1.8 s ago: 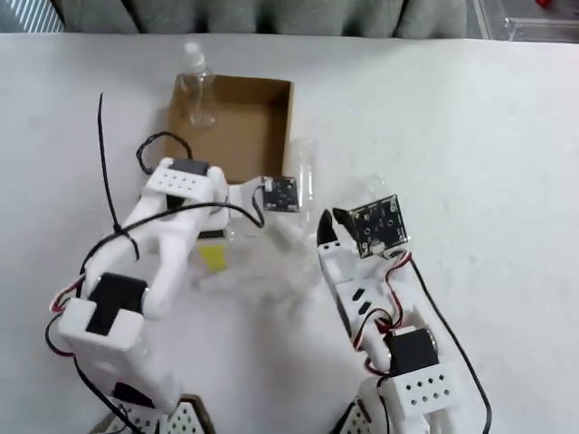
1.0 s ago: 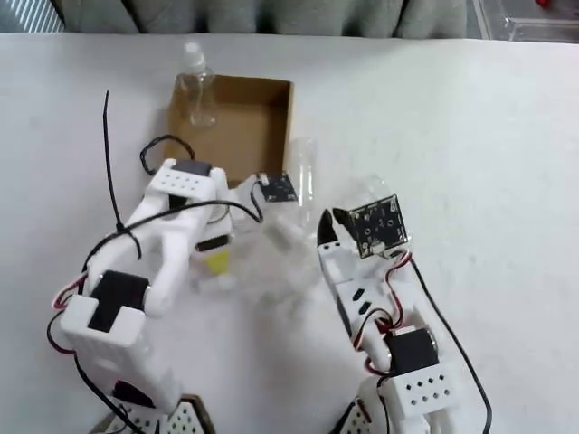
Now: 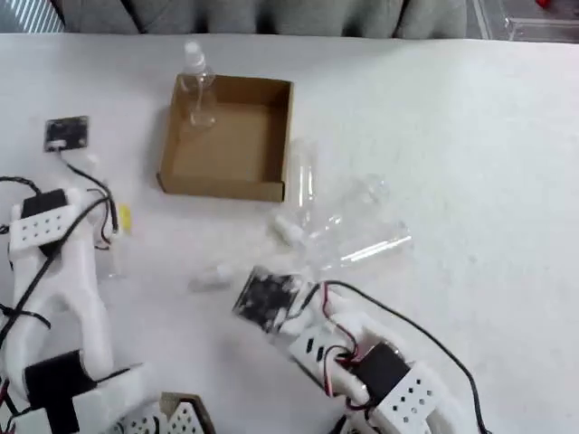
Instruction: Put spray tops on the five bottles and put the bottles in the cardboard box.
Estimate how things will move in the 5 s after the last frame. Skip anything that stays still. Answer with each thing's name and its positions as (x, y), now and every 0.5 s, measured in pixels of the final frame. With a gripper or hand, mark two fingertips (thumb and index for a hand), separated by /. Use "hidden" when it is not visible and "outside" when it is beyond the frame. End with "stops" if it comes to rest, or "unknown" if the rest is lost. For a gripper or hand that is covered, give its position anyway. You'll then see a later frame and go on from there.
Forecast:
clear plastic bottle: (102, 221) (94, 213) (92, 211) (93, 212) (98, 209) (124, 195) (151, 188) (190, 208) (228, 229) (243, 237) (242, 237)
white spray top: (216, 274) hidden hidden hidden hidden hidden (427, 188) (406, 156) (385, 123) (351, 110) (310, 110)
left gripper: (89, 222)/(128, 220) (80, 214)/(119, 203) (78, 211)/(118, 198) (79, 211)/(119, 198) (83, 207)/(124, 194) (105, 186)/(151, 175) (130, 172)/(180, 165) (169, 185)/(220, 187) (209, 198)/(261, 210) (224, 203)/(276, 219) (224, 203)/(275, 219)
right gripper: (257, 291)/(263, 284) (231, 293)/(235, 273) (219, 291)/(222, 269) (218, 284)/(221, 268) (252, 268)/(261, 253) (346, 224)/(360, 216) (415, 182)/(437, 180) (384, 148)/(423, 144) (353, 114)/(410, 108) (318, 101)/(377, 94) (280, 102)/(331, 94)

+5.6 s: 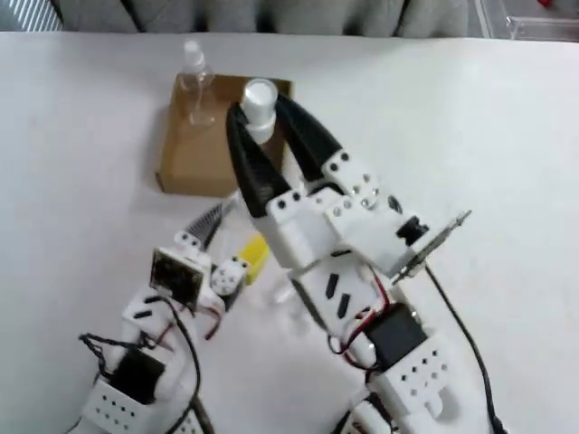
clear plastic bottle: (242, 238) (241, 239) (241, 239) (241, 240) (241, 239) (241, 239) (242, 239) (242, 239) (229, 238) (209, 237) (200, 226)
white spray top: (260, 110) (255, 123) (249, 153) (256, 181) (254, 181) (252, 182) (252, 182) (253, 183) (236, 181) (207, 176) (193, 158)
left gripper: (223, 203)/(274, 220) (223, 202)/(274, 220) (223, 202)/(274, 220) (223, 202)/(274, 220) (223, 202)/(275, 219) (223, 202)/(276, 219) (223, 202)/(276, 219) (223, 202)/(277, 219) (209, 205)/(263, 219) (186, 211)/(241, 218) (174, 205)/(231, 206)
right gripper: (235, 104)/(277, 93) (231, 117)/(270, 108) (228, 146)/(264, 132) (232, 161)/(285, 137) (249, 147)/(283, 132) (265, 133)/(281, 126) (273, 131)/(282, 127) (276, 137)/(284, 132) (300, 172)/(307, 168) (337, 228)/(344, 224) (333, 243)/(340, 239)

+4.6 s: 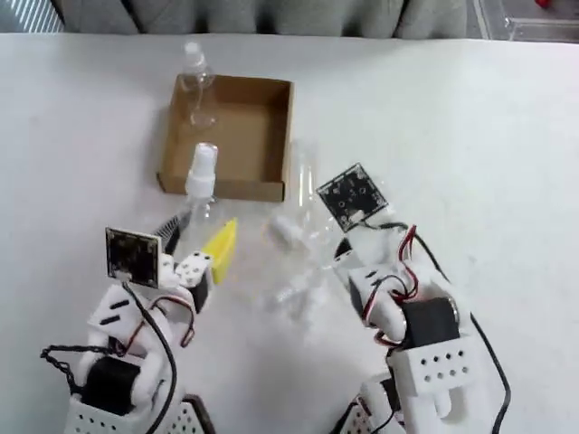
clear plastic bottle: (204, 237) (199, 223) (208, 158) (220, 169) (232, 179) (238, 189) (237, 202) (235, 215) (235, 213) (247, 218) (254, 223)
white spray top: (202, 175) (191, 154) (179, 91) (198, 103) (217, 116) (234, 127) (236, 141) (226, 154) (221, 158) (235, 163) (245, 166)
left gripper: (181, 212)/(236, 218) (173, 203)/(230, 203) (177, 148)/(237, 132) (192, 156)/(251, 144) (206, 164)/(264, 156) (216, 170)/(273, 169) (215, 179)/(271, 184) (211, 190)/(269, 196) (211, 194)/(271, 194) (222, 199)/(282, 201) (230, 203)/(289, 207)
right gripper: (345, 239)/(352, 235) (330, 244)/(337, 241) (272, 252)/(280, 246) (260, 261)/(266, 255) (247, 270)/(253, 264) (240, 275)/(245, 269) (244, 269)/(250, 263) (254, 260)/(260, 255) (261, 261)/(266, 256) (268, 266)/(274, 261) (270, 268)/(276, 262)

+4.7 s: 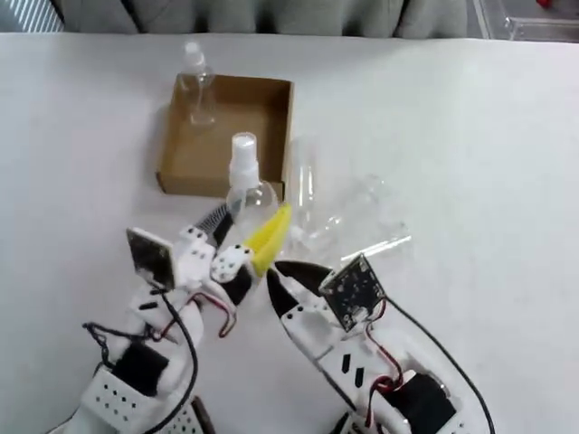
clear plastic bottle: (254, 222) (255, 224) (255, 227) (244, 210) (238, 196) (214, 182) (191, 157) (188, 137) (188, 129) (186, 124) (184, 119)
white spray top: (244, 165) (246, 166) (248, 168) (233, 150) (227, 136) (197, 124) (170, 99) (171, 80) (173, 74) (171, 71) (170, 68)
left gripper: (229, 202)/(289, 204) (230, 204)/(290, 209) (231, 207)/(291, 213) (221, 195)/(279, 194) (216, 186)/(271, 179) (190, 176)/(242, 163) (168, 150)/(216, 135) (167, 128)/(213, 115) (167, 117)/(211, 106) (165, 109)/(206, 101) (164, 101)/(202, 96)
right gripper: (270, 269)/(275, 263) (271, 267)/(277, 261) (273, 266)/(279, 259) (275, 262)/(282, 257) (278, 260)/(284, 256) (279, 261)/(285, 258) (279, 263)/(284, 260) (283, 260)/(289, 257) stops

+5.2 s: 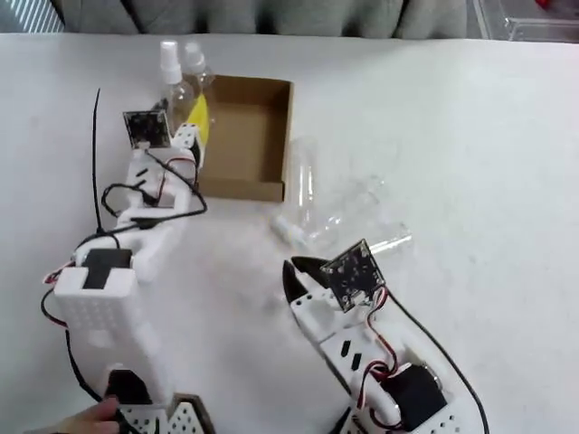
clear plastic bottle: (185, 118) (188, 119) (190, 121) (190, 123) (189, 128) stops
white spray top: (171, 66) (176, 70) (180, 72) (182, 78) (183, 91) stops
left gripper: (165, 99)/(203, 94) (168, 102)/(206, 98) (171, 103)/(208, 100) (171, 104)/(212, 101) (170, 105)/(220, 102) (168, 106)/(222, 103) (166, 108)/(219, 103) (164, 107)/(217, 102) (161, 106)/(215, 101) (159, 122)/(214, 120) (158, 172)/(214, 171)
right gripper: (286, 260)/(292, 258) (286, 260)/(292, 258) (288, 258)/(294, 256) (292, 255)/(298, 252) (292, 254)/(298, 251) (292, 254)/(299, 251) (290, 253)/(296, 251) (289, 253)/(296, 250) (289, 252)/(296, 250) (289, 252)/(296, 250) (305, 248)/(311, 246)
human hand: (118, 427)/(116, 401) (130, 422)/(127, 397) (133, 425)/(131, 403) (129, 429)/(129, 411) (126, 431)/(127, 417) (120, 431)/(122, 416) (118, 432)/(121, 420) outside outside outside outside

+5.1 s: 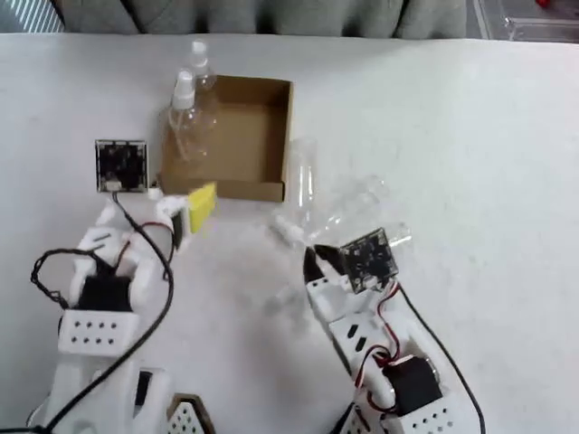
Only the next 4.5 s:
clear plastic bottle: (348, 210) (348, 210) (348, 210) (348, 210) (348, 210) (348, 210) (348, 210) (360, 196) (353, 187) hidden
left gripper: (157, 184)/(214, 183) (165, 242)/(187, 241) (165, 265)/(178, 266) (162, 268)/(174, 269) stops
right gripper: (308, 247)/(315, 245) (324, 237)/(331, 236) (346, 224)/(353, 223) (353, 217)/(362, 213) (348, 216)/(351, 202) (344, 217)/(336, 190) (353, 226)/(332, 195) (357, 218)/(346, 183) (338, 203)/(353, 175) (284, 222)/(318, 208)

